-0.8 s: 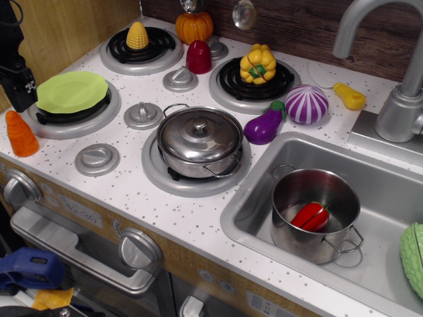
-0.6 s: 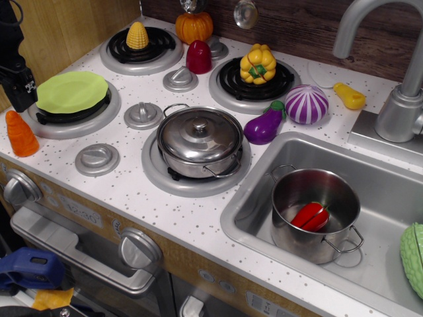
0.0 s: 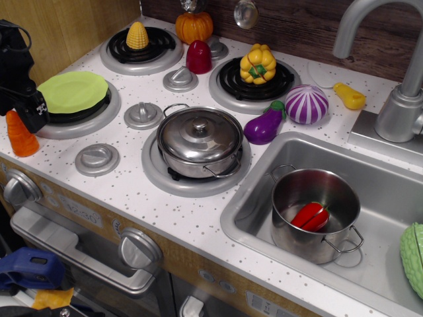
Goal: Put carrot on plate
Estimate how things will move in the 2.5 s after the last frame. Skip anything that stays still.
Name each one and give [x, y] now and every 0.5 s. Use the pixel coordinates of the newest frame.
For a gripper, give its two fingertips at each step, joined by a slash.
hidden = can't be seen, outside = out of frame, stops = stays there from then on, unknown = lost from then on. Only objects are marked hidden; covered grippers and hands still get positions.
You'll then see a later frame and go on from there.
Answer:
orange toy carrot: [22, 135] [23, 134] [20, 126] [18, 117] [33, 87] [52, 74]
black robot gripper: [36, 130]/[2, 116] [37, 135]/[9, 122] [30, 124]/[7, 114] [23, 113]/[4, 105] [35, 82]/[20, 75] [53, 70]/[39, 62]

